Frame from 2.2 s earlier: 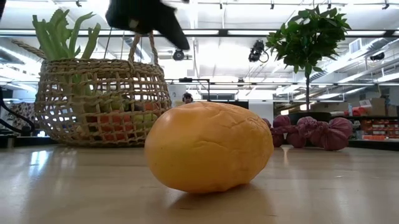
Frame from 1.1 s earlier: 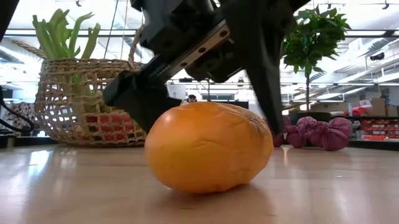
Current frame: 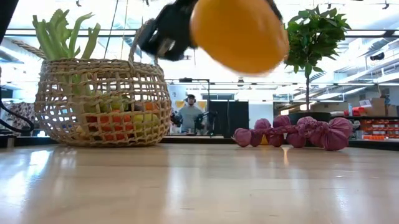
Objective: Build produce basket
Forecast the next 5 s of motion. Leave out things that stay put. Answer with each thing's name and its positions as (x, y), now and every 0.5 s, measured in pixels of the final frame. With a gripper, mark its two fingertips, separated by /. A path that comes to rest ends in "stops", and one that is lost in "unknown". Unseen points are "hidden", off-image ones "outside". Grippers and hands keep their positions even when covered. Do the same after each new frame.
large yellow-orange mango: (239, 31) (207, 21) (175, 11) (143, 1) (142, 42) (141, 83) (141, 108) stops
robot's left gripper: (229, 63)/(274, 20) outside outside outside (110, 25)/(125, 22) (123, 23)/(141, 11) outside outside outside outside outside
robot's right gripper: outside outside outside/(305, 8) outside/(298, 15) outside/(295, 18) (273, 20)/(284, 36) (243, 73)/(261, 82) (226, 94)/(240, 98) (260, 119)/(267, 118) (273, 124)/(278, 125) (269, 130)/(276, 135)

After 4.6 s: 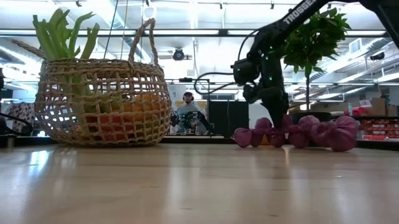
string of red onions: (299, 133) (291, 132) (259, 99) (227, 66) (198, 35) (177, 15) (153, 10) (149, 7) (145, 4) (132, 7) (127, 23)
robot's right gripper: (276, 128)/(280, 129) (264, 126)/(272, 134) (227, 111)/(238, 122) (203, 51)/(213, 63) (191, 11)/(199, 22) outside/(183, 7) outside outside outside outside outside

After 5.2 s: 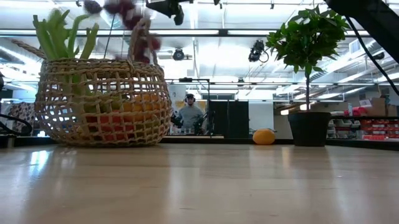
string of red onions: (127, 31) (119, 82) (117, 92) stops
robot's right gripper: outside/(146, 3) (156, 0)/(167, 18) (197, 59)/(212, 66) (222, 97)/(237, 98) (242, 120)/(258, 116) (253, 129)/(268, 123) (250, 132)/(266, 128) (252, 132)/(271, 129) (255, 138)/(274, 135) (252, 142)/(271, 137) (257, 143)/(273, 139)

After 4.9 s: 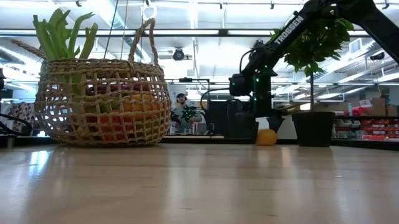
small orange fruit: (266, 137) (261, 137) (256, 137) (227, 86) (196, 31) hidden hidden hidden hidden hidden hidden
robot's right gripper: (253, 142)/(271, 139) (259, 143)/(272, 140) (255, 141)/(265, 140) (224, 91)/(233, 97) (190, 30)/(198, 43) (175, 0)/(182, 15) outside outside outside outside outside

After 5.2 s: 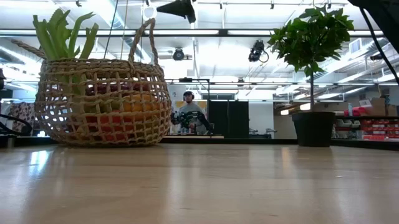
large yellow-orange mango: (141, 108) (141, 108) (141, 108) (141, 108) (141, 108) (141, 108) (141, 108) (141, 108) (141, 108) (137, 107) (132, 108)
string of red onions: (117, 92) (117, 92) (117, 92) (117, 92) (117, 92) (117, 92) (117, 92) (117, 92) (117, 92) (113, 93) (109, 94)
small orange fruit: hidden hidden (85, 90) (69, 130) (69, 131) stops
green celery stalk: (69, 65) (68, 65) (68, 65) (68, 65) (68, 65) (68, 65) (68, 65) (68, 65) (68, 65) (64, 73) (65, 80)
robot's left gripper: outside (116, 2)/outside (124, 2)/outside outside outside outside outside outside outside (97, 13)/(97, 13) (95, 38)/(95, 38)
robot's right gripper: outside/(156, 7) outside/(158, 13) outside/(166, 19) outside/(197, 2) outside outside/(258, 11) (283, 8)/(283, 9) (287, 50)/(287, 52) (284, 48)/(284, 48) (288, 63)/(288, 63) (288, 72)/(288, 73)

